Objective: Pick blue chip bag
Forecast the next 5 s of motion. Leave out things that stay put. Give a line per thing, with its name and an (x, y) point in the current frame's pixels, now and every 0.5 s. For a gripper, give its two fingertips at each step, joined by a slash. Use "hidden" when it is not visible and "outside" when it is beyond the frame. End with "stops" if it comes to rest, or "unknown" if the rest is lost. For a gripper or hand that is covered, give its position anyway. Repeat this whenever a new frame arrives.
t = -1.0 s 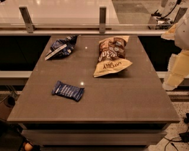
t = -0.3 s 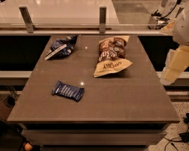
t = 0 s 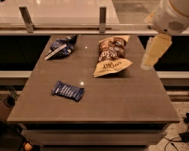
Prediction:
robot gripper: (145, 68)/(146, 21) (119, 56)/(123, 14) (95, 50)/(101, 12) (92, 53)/(98, 16) (85, 61)/(91, 28) (78, 60)/(83, 29) (71, 60)/(75, 31) (66, 60)/(69, 33) (64, 62)/(67, 36) (63, 59)/(65, 38) (62, 55)/(63, 42)

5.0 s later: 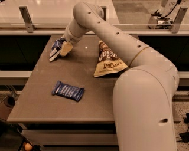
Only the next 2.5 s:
blue chip bag: (61, 48) (61, 47) (61, 46) (60, 44) (60, 43) (60, 33)
robot gripper: (62, 55)/(63, 42) (62, 52)/(62, 45) (61, 49)/(62, 45) (61, 47)/(61, 43) (61, 45)/(61, 42) (61, 36)/(61, 32)

